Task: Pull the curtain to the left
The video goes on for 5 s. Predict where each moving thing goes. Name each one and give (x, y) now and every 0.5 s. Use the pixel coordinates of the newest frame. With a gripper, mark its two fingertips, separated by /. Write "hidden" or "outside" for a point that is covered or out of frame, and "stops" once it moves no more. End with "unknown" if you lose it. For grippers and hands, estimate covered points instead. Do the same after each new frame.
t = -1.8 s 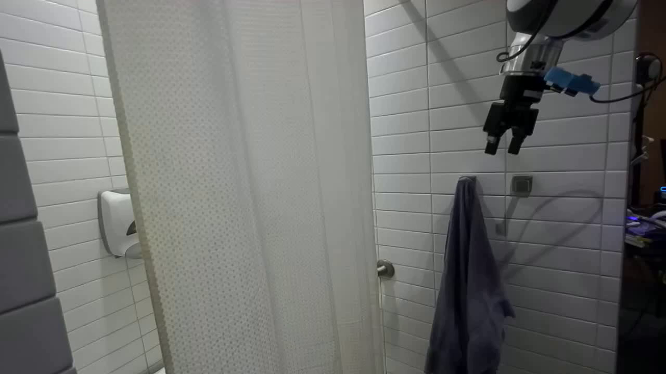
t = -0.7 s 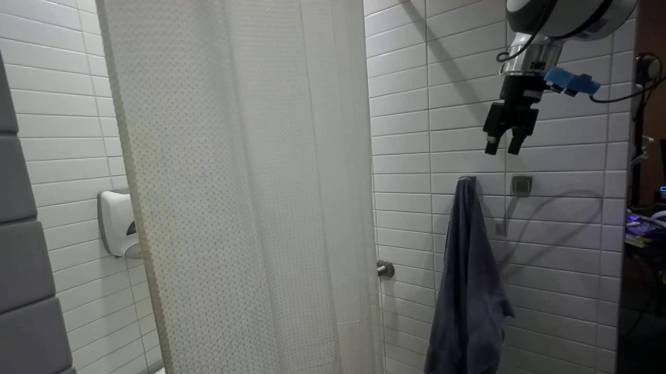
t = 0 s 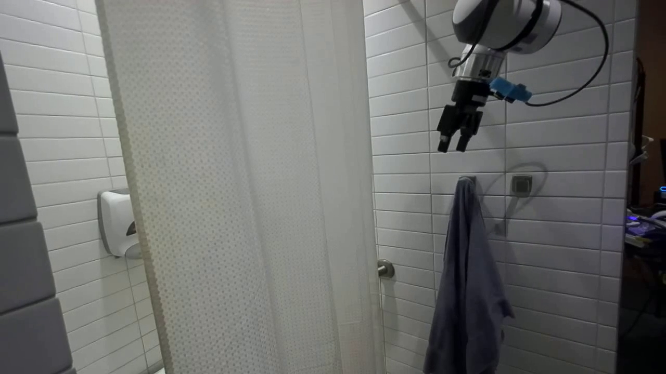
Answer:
gripper: (459, 153)/(442, 154) (412, 151)/(398, 152) (396, 147)/(384, 148) (396, 147)/(384, 148) (394, 145)/(384, 147) (382, 142)/(376, 145) (359, 150)/(356, 153) (353, 154)/(352, 157) (359, 156)/(359, 157) (346, 164)/(346, 164) (347, 164)/(347, 164)

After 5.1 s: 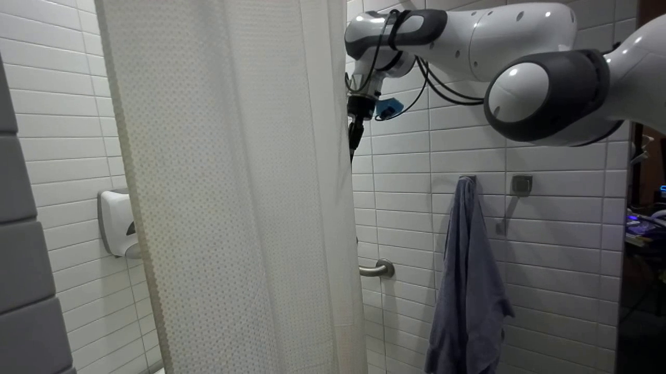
white shower curtain: (238, 185) (239, 185) (240, 185) (237, 185) (235, 185) (235, 185) (237, 186) (239, 186) (239, 186) (235, 186) (223, 186)
gripper: (347, 165)/(347, 165) (348, 166)/(348, 166) (350, 165)/(350, 165) (340, 168)/(340, 168) (336, 169)/(337, 169) (341, 169)/(341, 169) (347, 169)/(348, 168) (351, 168)/(351, 168) (354, 168)/(355, 168) (343, 171)/(343, 171) (323, 176)/(324, 176)

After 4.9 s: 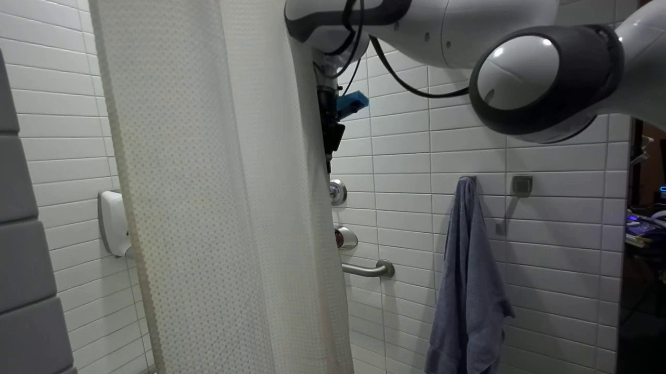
white shower curtain: (224, 186) (219, 186) (215, 186) (213, 186) (213, 186) (213, 186) (213, 186) (213, 186) (214, 186) (211, 187) (199, 188)
gripper: (325, 175)/(325, 175) (316, 178)/(316, 178) (309, 180)/(309, 180) (308, 181)/(308, 180) (308, 181)/(309, 180) (308, 181)/(309, 180) (308, 176)/(309, 175) (308, 174)/(309, 174) (312, 174)/(313, 174) (308, 177)/(309, 176) (248, 183)/(249, 183)

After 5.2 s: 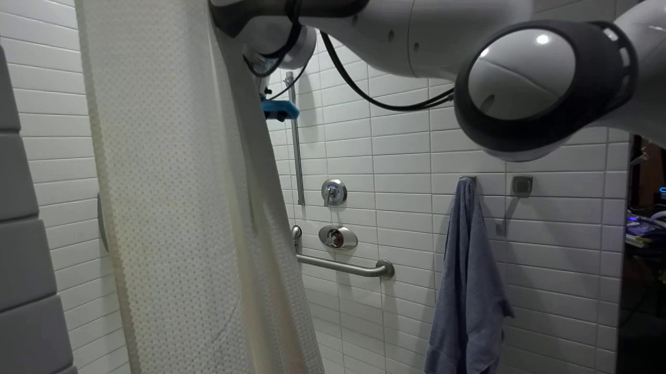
white shower curtain: (193, 188) (172, 188) (160, 188) (150, 187) (142, 187) stops
gripper: (226, 184)/(226, 184) (187, 189)/(187, 189) (165, 195)/(165, 195) (143, 200)/(144, 200) (128, 203)/(128, 203) (114, 206)/(115, 206) (115, 209)/(116, 209) (114, 210)/(116, 209) (114, 205)/(115, 205) (118, 199)/(119, 199) (115, 199)/(116, 199)

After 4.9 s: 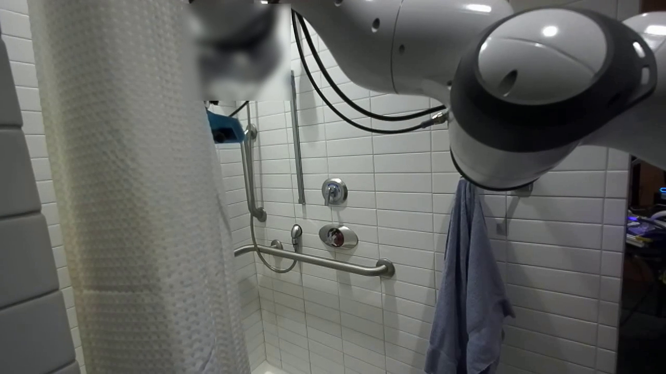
white shower curtain: (139, 187) (138, 187) (130, 187) (112, 187) (112, 187) (113, 187) (117, 187) (121, 187) stops
gripper: (116, 199)/(117, 199) (113, 199)/(114, 199) (90, 210)/(92, 210) (47, 220)/(49, 220) (46, 220)/(48, 220) (61, 270)/(85, 270) (69, 302)/(125, 296) (93, 279)/(147, 272) (119, 242)/(157, 233) (144, 206)/(171, 194) (180, 172)/(205, 154)

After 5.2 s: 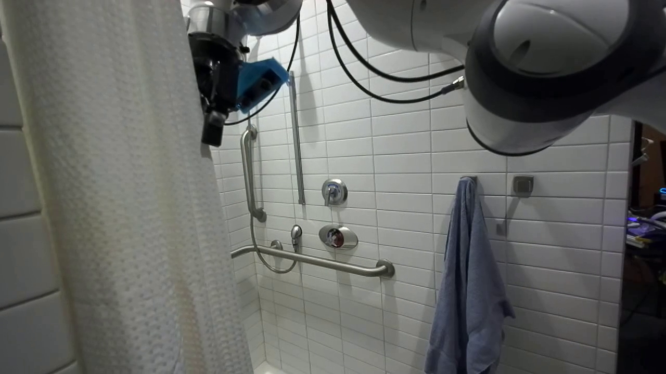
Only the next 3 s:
gripper: (186, 165)/(211, 146) (187, 167)/(211, 148) (199, 164)/(219, 147) (224, 138)/(229, 119) (257, 107)/(245, 87) (287, 86)/(266, 67) (307, 71)/(278, 50)

